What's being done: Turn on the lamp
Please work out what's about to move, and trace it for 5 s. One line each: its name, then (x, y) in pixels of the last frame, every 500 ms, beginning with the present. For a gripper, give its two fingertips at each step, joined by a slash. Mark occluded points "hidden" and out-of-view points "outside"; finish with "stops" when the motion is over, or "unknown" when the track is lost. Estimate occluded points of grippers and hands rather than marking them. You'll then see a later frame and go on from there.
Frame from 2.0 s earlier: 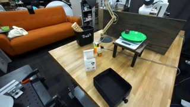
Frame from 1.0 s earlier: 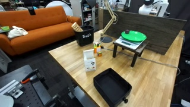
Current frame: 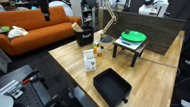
gripper: (49, 20)/(48, 15) (55, 18)/(53, 14) (74, 16)/(71, 14) (78, 16)/(74, 14) (79, 16)/(75, 14) (92, 14)/(85, 15) (94, 15)/(87, 15) (95, 13)/(87, 14) (103, 19)/(94, 22) stops

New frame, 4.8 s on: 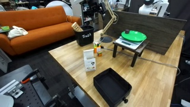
gripper: (104, 20)/(95, 22) (107, 19)/(97, 22) (107, 24)/(97, 25) (109, 25)/(99, 27) (110, 29)/(100, 30) (110, 29)/(100, 30) (108, 28)/(99, 29) (107, 35)/(101, 35) (105, 39)/(103, 39) (103, 41)/(103, 41) (101, 42)/(101, 42)

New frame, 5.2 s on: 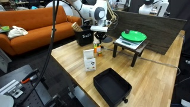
gripper: (101, 43)/(101, 43) (101, 45)/(101, 45) (101, 45)/(101, 45) (99, 46)/(99, 46) (99, 45)/(99, 45) (101, 45)/(101, 45) (100, 45)/(100, 45) (100, 46)/(100, 46) (103, 41)/(102, 41) (103, 34)/(103, 34) (102, 29)/(102, 29)

